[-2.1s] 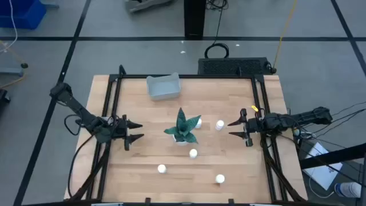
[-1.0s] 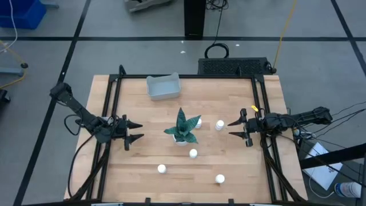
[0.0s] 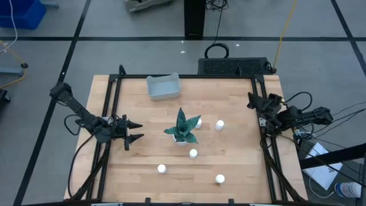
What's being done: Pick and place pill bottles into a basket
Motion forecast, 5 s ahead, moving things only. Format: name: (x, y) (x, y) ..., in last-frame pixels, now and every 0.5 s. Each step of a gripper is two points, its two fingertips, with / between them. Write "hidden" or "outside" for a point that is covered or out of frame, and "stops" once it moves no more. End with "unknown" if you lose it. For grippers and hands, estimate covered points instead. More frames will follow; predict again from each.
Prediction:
white pill bottle: (220, 179) (220, 179) (220, 179) (220, 179) (220, 179) (220, 179) (220, 179) (216, 179) (201, 178) (187, 166) (177, 156)
robot's left gripper: (143, 127)/(144, 135) (143, 127)/(144, 135) (143, 127)/(144, 135) (143, 127)/(144, 135) (143, 127)/(144, 135) (143, 127)/(144, 135) (143, 127)/(144, 135) (143, 126)/(144, 134) (144, 127)/(144, 132) (142, 123)/(138, 124) (140, 129)/(134, 126)
robot's right gripper: (250, 95)/(246, 95) (234, 108)/(232, 106) (225, 172)/(227, 166) (216, 178)/(225, 172) (215, 181)/(226, 176) (215, 181)/(225, 177) (218, 182)/(225, 179) (219, 181)/(224, 179) (203, 182)/(207, 181) (189, 166)/(192, 165) (179, 157)/(181, 156)

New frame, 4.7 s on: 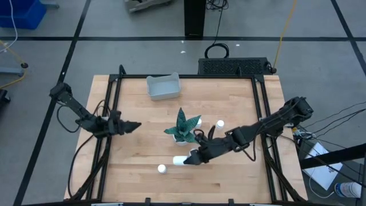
white pill bottle: (182, 161) (173, 152) (171, 149) (171, 154) (173, 161) (173, 160) (173, 159) (172, 154) (171, 150) stops
robot's left gripper: (142, 126)/(138, 125) (139, 130)/(133, 128) (150, 136)/(147, 137) (162, 146)/(161, 149) (170, 155)/(169, 157) (172, 157)/(170, 160) (173, 156)/(172, 159) (173, 156)/(172, 159) (173, 156)/(172, 158) (177, 150)/(176, 154) (176, 152)/(175, 155)
robot's right gripper: (184, 163)/(187, 162) (177, 153)/(179, 153) (175, 150)/(177, 150) (176, 156)/(178, 156) (179, 162)/(180, 161) (180, 162)/(181, 162) (178, 156)/(179, 156) (175, 149)/(177, 150) stops

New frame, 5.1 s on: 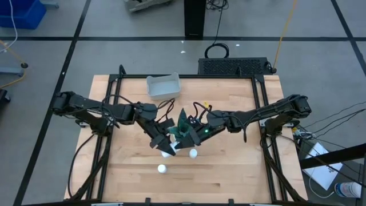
white pill bottle: (170, 150) (166, 136) (162, 106) (165, 90) (171, 94) (172, 97) (172, 99) (171, 107) (170, 127) (172, 139) (173, 140)
robot's left gripper: (176, 151)/(175, 153) (174, 137)/(171, 139) (162, 88)/(160, 90) (173, 88)/(173, 88) (178, 91)/(178, 92) (178, 96)/(178, 98) (179, 97)/(178, 99) (178, 99)/(178, 101) (167, 124)/(166, 126) (164, 133)/(163, 135) (165, 133)/(165, 136)
robot's right gripper: (175, 148)/(176, 148) (175, 141)/(175, 140) (178, 119)/(178, 114) (178, 107)/(181, 102) (172, 107)/(173, 102) (171, 106)/(172, 102) (171, 105)/(171, 103) (170, 114)/(170, 111) (173, 136)/(173, 133) (177, 144)/(176, 142) (177, 145)/(177, 143)

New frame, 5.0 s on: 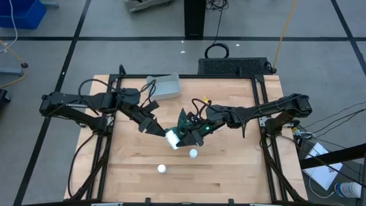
white pill bottle: (173, 140) (173, 139) (174, 140) (172, 132) (164, 90) (165, 78) (166, 76) (170, 79) (172, 81) stops
robot's left gripper: (165, 133)/(165, 136) (170, 137)/(170, 139) (171, 137)/(171, 138) (169, 127)/(169, 127) (160, 89)/(161, 88) (160, 77)/(163, 76) (161, 73)/(165, 74) (166, 74)/(170, 77) (168, 76)/(172, 79) (169, 79)/(173, 82) (169, 80)/(173, 83)
robot's right gripper: (177, 145)/(177, 143) (177, 144)/(177, 143) (178, 146)/(178, 144) (177, 145)/(177, 142) (178, 147)/(175, 142) (207, 136)/(186, 132) (211, 134)/(189, 129) stops

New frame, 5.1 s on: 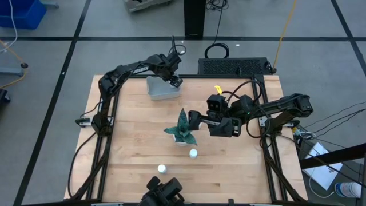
robot's left gripper: (168, 80)/(173, 83) (168, 78)/(174, 82) (166, 71)/(166, 71) (153, 74)/(154, 75) (156, 83)/(157, 83) stops
robot's right gripper: (210, 133)/(189, 129) (209, 132)/(188, 128) (186, 132)/(175, 127) (190, 124)/(189, 122) (219, 119)/(224, 116) (219, 125)/(229, 117) (217, 125)/(226, 118) (217, 128)/(226, 122) (216, 127)/(225, 121) (217, 125)/(226, 119) (217, 135)/(225, 130)

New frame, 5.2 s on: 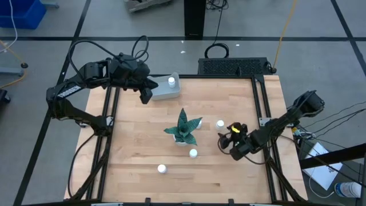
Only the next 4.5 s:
white pill bottle: (220, 125) (220, 125) (220, 125) (218, 127) (216, 130) (216, 135) (214, 147) (211, 154) (208, 153) (207, 153)
robot's left gripper: (157, 85)/(157, 85) (157, 84)/(157, 85) (157, 84)/(157, 85) (157, 85)/(157, 85) (166, 87)/(167, 88) (177, 93)/(179, 97) (193, 115)/(195, 117) (202, 135)/(204, 135) (200, 142)/(204, 144) (202, 144)/(207, 145)
robot's right gripper: (218, 133)/(227, 127) (218, 131)/(225, 125) (214, 130)/(221, 124) (214, 132)/(217, 129) (208, 134)/(210, 131) (213, 136)/(213, 132) (212, 154)/(210, 153) (210, 163)/(208, 164) (206, 160)/(205, 161) (204, 158)/(202, 159)

